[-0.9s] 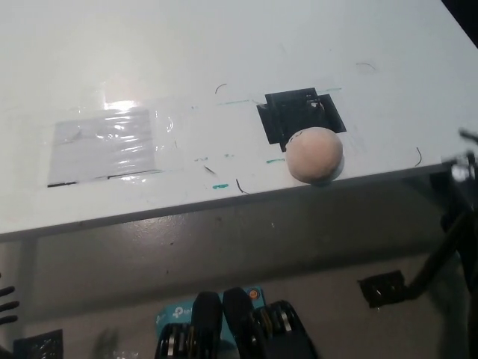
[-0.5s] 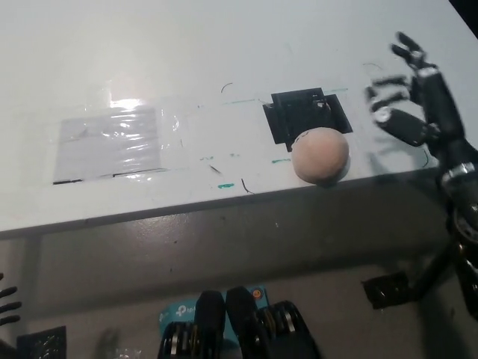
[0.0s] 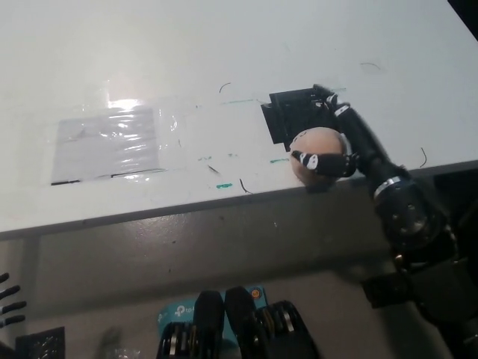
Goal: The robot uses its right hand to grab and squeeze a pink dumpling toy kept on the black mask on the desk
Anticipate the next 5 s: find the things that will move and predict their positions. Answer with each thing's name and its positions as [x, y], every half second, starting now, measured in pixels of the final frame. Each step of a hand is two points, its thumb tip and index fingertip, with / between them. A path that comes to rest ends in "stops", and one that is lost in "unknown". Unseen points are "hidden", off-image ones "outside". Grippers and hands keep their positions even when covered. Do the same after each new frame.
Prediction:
pink dumpling toy: [316, 155] [320, 153] [316, 151] [314, 129] [315, 93] [315, 93] [318, 129] [317, 114] [318, 108] [315, 113] [309, 113]
right robot hand: [292, 153]/[314, 86] [294, 162]/[314, 106] [295, 144]/[316, 116] [295, 115]/[312, 100] [295, 79]/[310, 66] [295, 79]/[310, 66] [296, 120]/[314, 101] [290, 123]/[309, 85] [304, 115]/[317, 67] [376, 142]/[382, 97] [431, 213]/[445, 185]
left robot hand: [0, 286]/[9, 275] [0, 287]/[14, 277] [0, 287]/[13, 276] [0, 286]/[12, 276] [0, 284]/[10, 273] [0, 276]/[8, 264] [0, 275]/[5, 263] [0, 276]/[7, 264] stops

